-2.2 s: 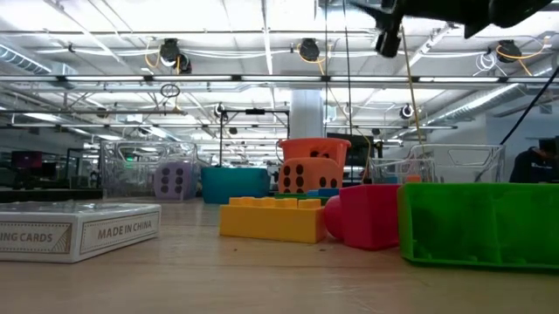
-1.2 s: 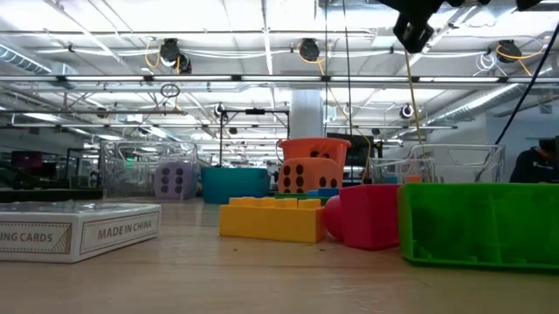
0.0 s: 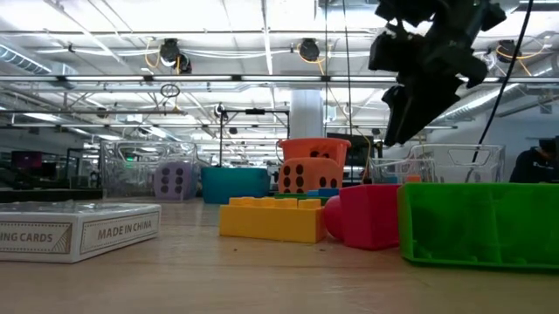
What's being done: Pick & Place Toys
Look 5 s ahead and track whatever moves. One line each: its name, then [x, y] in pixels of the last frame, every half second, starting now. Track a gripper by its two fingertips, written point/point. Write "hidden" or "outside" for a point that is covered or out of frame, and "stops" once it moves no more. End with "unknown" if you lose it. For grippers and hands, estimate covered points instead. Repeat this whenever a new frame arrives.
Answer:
small yellow toy block: hidden hidden hidden hidden hidden [367, 150] [313, 46] [316, 34] [314, 28] [306, 29] [298, 30]
robot's left gripper: outside outside outside outside outside outside [220, 2]/outside [254, 14]/outside [275, 19]/outside [288, 36]/[297, 8] [292, 23]/[296, 9]
robot's right gripper: [398, 143]/[389, 146] [405, 164]/[392, 164] [415, 195]/[403, 192] [404, 199]/[399, 197] [402, 199]/[399, 198] [357, 149]/[356, 152] [309, 34]/[311, 42] [319, 23]/[323, 30] [302, 27]/[307, 35] [292, 32]/[297, 39] [290, 30]/[296, 37]

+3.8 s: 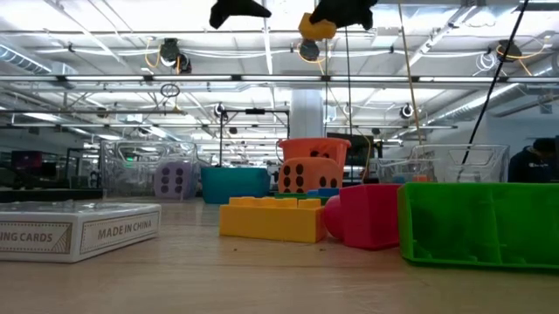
small yellow toy block: [317, 27] [309, 28] [301, 30] [294, 31] hidden hidden hidden hidden hidden hidden hidden
robot's left gripper: [271, 13]/outside [284, 37]/[293, 9] [291, 29]/[298, 4] [293, 19]/[294, 14] [295, 5]/[295, 2] outside outside outside outside outside outside
robot's right gripper: [313, 24]/[318, 32] [292, 33]/[297, 40] [291, 30]/[296, 38] [291, 29]/[295, 36] [295, 18]/[300, 27] outside outside outside outside outside outside

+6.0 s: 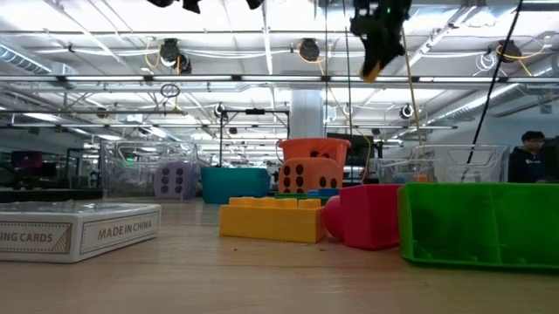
small yellow toy block: [372, 70] [388, 110] [407, 138] [414, 158] [413, 170] [412, 175] [412, 176] [410, 180] [408, 183] stops
robot's right gripper: [367, 79]/[372, 81] [386, 118]/[391, 119] [405, 145]/[412, 145] [410, 168]/[419, 168] [403, 178]/[413, 179] [401, 186]/[411, 186] [404, 186]/[414, 186] [402, 185]/[414, 186] [398, 167]/[409, 168] [386, 115]/[396, 119] [339, 50]/[345, 62]

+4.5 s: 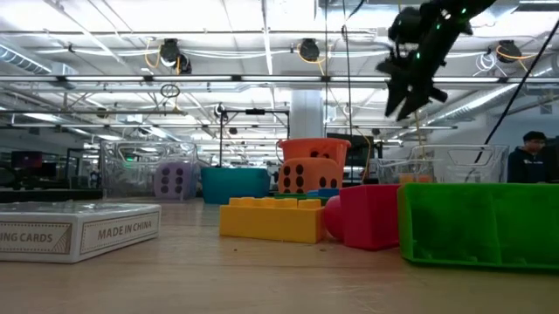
robot's right gripper: [386, 115]/[396, 119] [339, 50]/[345, 62] [296, 11]/[301, 30] outside [398, 32]/[392, 60] [373, 91]/[383, 118] [363, 161]/[380, 181] [349, 171]/[367, 190] [338, 185]/[356, 205] [320, 176]/[334, 196] [323, 181]/[326, 185]

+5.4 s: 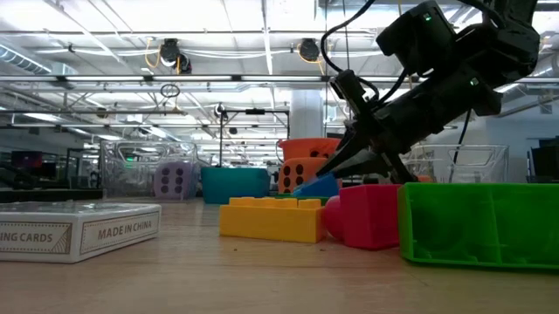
blue toy block: [316, 188] [301, 77] hidden hidden hidden hidden hidden hidden hidden hidden hidden
robot's right gripper: [319, 176]/[320, 177] [307, 65]/[308, 65] outside outside outside outside outside outside outside outside outside

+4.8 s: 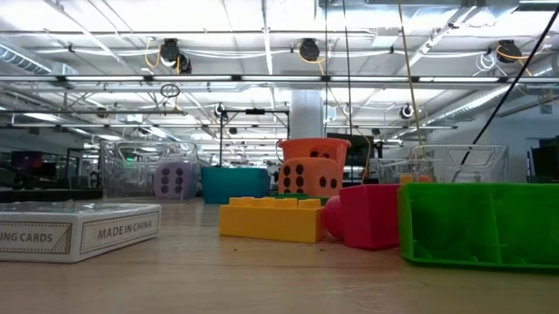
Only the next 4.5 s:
blue toy block: hidden hidden hidden hidden hidden hidden hidden hidden [341, 2] [363, 23]
robot's right gripper: outside outside outside outside outside outside outside outside outside [364, 5]/[369, 14]

